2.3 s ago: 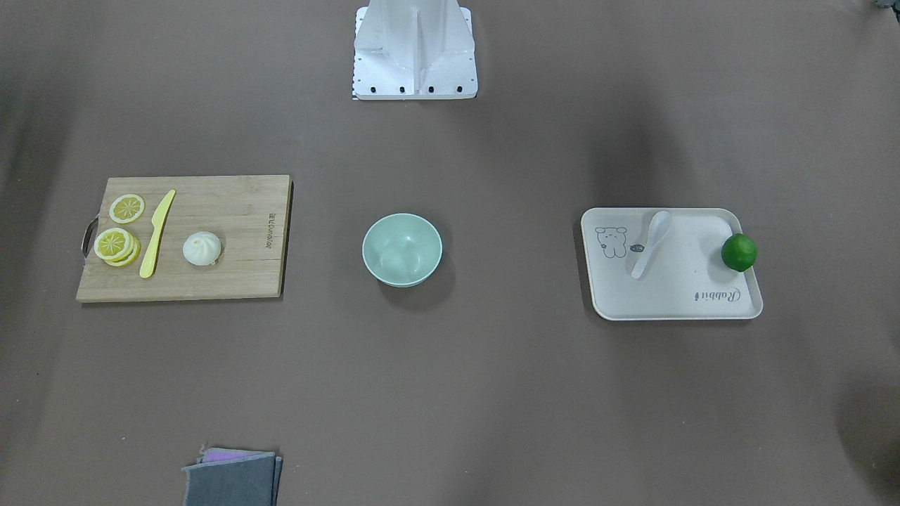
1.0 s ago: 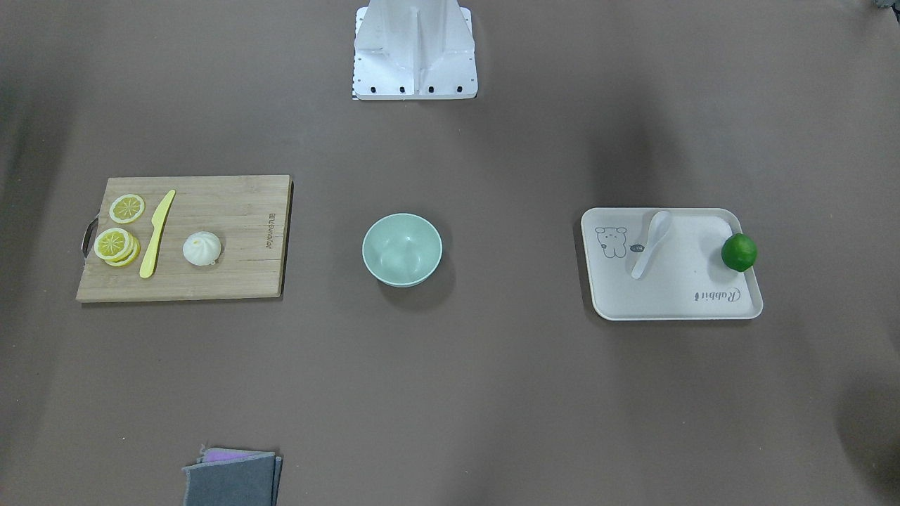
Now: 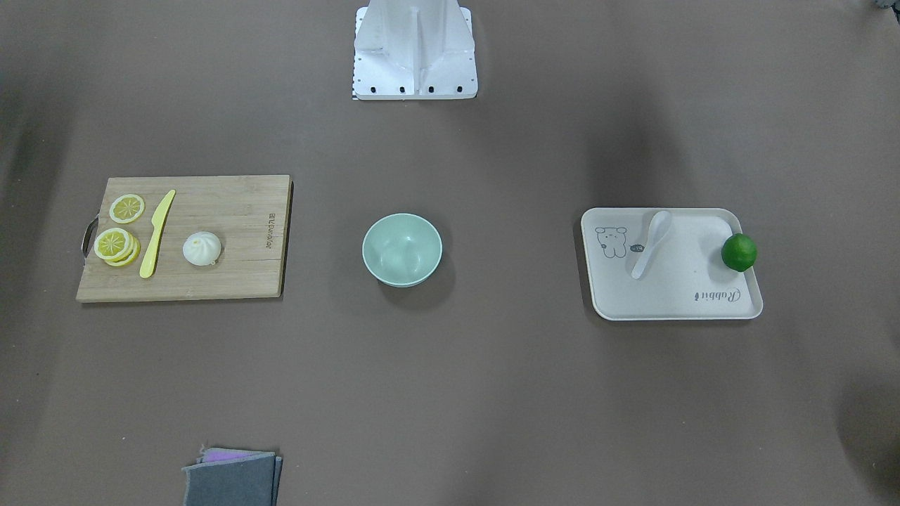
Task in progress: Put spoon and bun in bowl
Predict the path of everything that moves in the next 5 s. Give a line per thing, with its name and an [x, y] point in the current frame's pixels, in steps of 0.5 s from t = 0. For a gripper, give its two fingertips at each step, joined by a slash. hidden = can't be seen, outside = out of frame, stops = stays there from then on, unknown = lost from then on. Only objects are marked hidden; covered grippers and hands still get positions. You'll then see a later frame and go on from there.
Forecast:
robot's left gripper: outside outside outside/[860, 174] [769, 242]/[717, 214] [683, 249]/[637, 225] [669, 261]/[625, 239] [670, 265]/[628, 244] [665, 264]/[631, 247] [661, 263]/[632, 249] [653, 260]/[629, 249] [643, 253]/[640, 252]
robot's right gripper: outside outside outside outside outside outside outside outside [8, 212]/outside [22, 216]/outside [29, 218]/outside

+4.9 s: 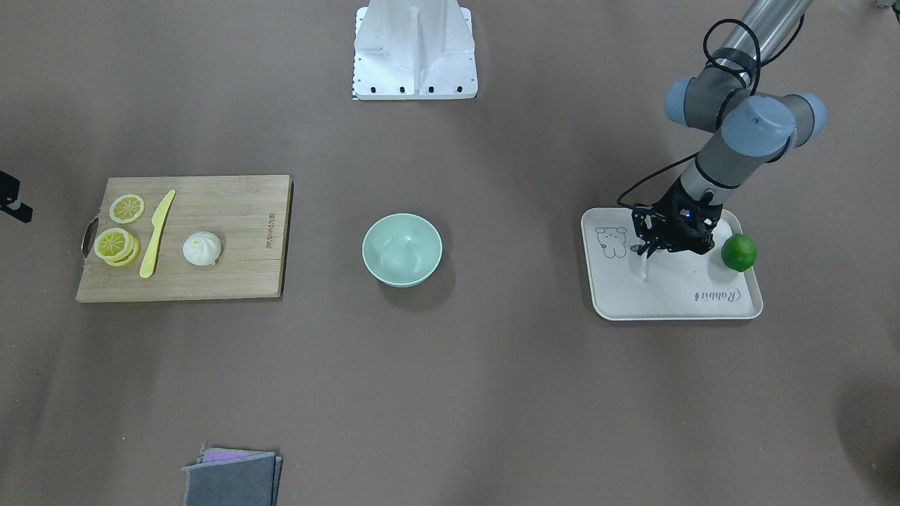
white spoon: [648, 245] [604, 245] [559, 245] [511, 254] [468, 265] [440, 281] [416, 280] [398, 267] stops
white bun: [201, 249] [201, 249] [201, 249] [201, 249] [201, 249] [201, 252] [205, 257] [211, 263] [217, 263] [222, 264] [283, 257]
robot's left gripper: [643, 255]/[640, 253] [631, 247]/[628, 245] [552, 251]/[548, 250] [493, 262]/[489, 261] [452, 278]/[447, 277] [433, 289]/[429, 288] [408, 298]/[404, 297] [397, 276]/[393, 275] [395, 253]/[391, 251] [414, 253]/[372, 241] [481, 280]/[428, 265]
robot's right gripper: [28, 217]/outside [55, 227]/outside [150, 244]/[89, 255] [205, 241]/[150, 250] [217, 244]/[171, 251] [208, 246]/[197, 248] [209, 253]/[200, 254] [216, 260]/[209, 261] [222, 260]/[216, 261] [228, 261]/[221, 262] [291, 257]/[285, 258]

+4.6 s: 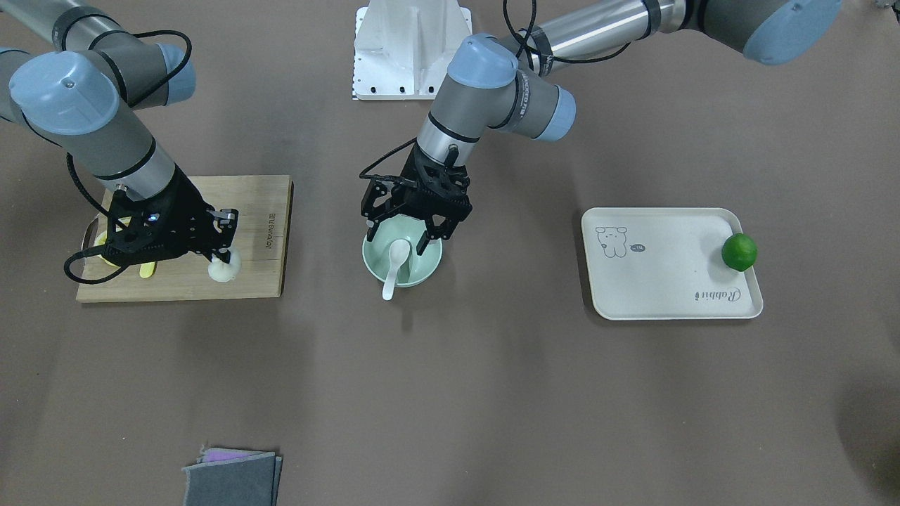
white bun: [224, 264] [299, 255] [374, 246] [392, 244] [402, 240] [409, 238] stops
robot's left gripper: [420, 254]/[370, 240] [519, 288]/[464, 272] [746, 300]/[682, 283] [814, 296]/[747, 280] [830, 298]/[761, 285] [829, 295]/[759, 281] [835, 285]/[767, 271] outside/[840, 248] outside outside outside
robot's right gripper: [233, 261]/[226, 262] [311, 254]/[304, 255] [379, 243]/[373, 244] [413, 240]/[396, 242] [438, 237]/[385, 243] [426, 242]/[370, 246] [285, 285]/[220, 295] [4, 334]/outside outside outside outside

